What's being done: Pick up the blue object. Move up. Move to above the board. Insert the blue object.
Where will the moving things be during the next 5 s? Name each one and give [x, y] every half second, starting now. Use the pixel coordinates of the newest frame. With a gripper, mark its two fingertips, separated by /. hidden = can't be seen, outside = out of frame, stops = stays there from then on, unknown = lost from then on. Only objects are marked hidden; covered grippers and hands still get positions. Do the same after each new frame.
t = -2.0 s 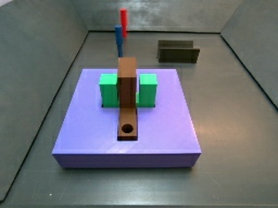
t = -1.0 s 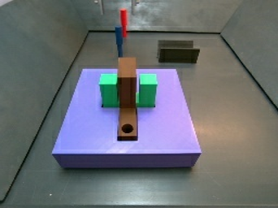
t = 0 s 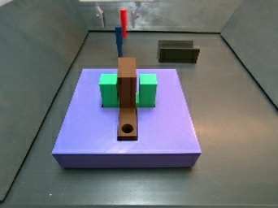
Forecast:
blue peg: [119, 41] [119, 41] [119, 41] [119, 41] [119, 41] [118, 41] [117, 41] [116, 41] [116, 39] [115, 37] [115, 18]
gripper: [132, 27]/[105, 27] [131, 34]/[105, 34] [130, 38]/[104, 37] [130, 37]/[104, 36] [130, 38]/[104, 37] [130, 37]/[104, 36] [125, 37]/[109, 36] [122, 38]/[110, 37] [122, 37]/[110, 36] [121, 34]/[110, 33] [121, 8]/[108, 7]

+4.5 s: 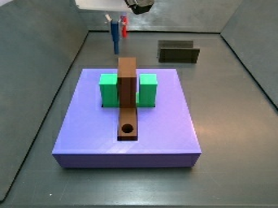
blue peg: [115, 37] [115, 18] hidden hidden hidden [128, 3] [137, 45] [133, 78] [129, 92] [129, 97] [128, 99]
gripper: [121, 34]/[110, 33] [121, 8]/[108, 7] outside outside outside outside [160, 44]/[129, 43] [148, 76]/[121, 73] [134, 95]/[108, 92] [142, 94]/[116, 91] [140, 95]/[115, 93]

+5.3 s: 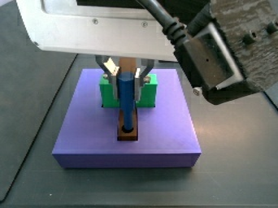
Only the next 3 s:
blue peg: [127, 100] [127, 103] [127, 106] [127, 109] [127, 111] [128, 112] [128, 114]
gripper: [140, 96]/[115, 94] [139, 104]/[114, 101] [138, 104]/[115, 101] [140, 104]/[116, 102] [141, 107]/[118, 106] [142, 109]/[118, 109] [139, 109]/[115, 108]

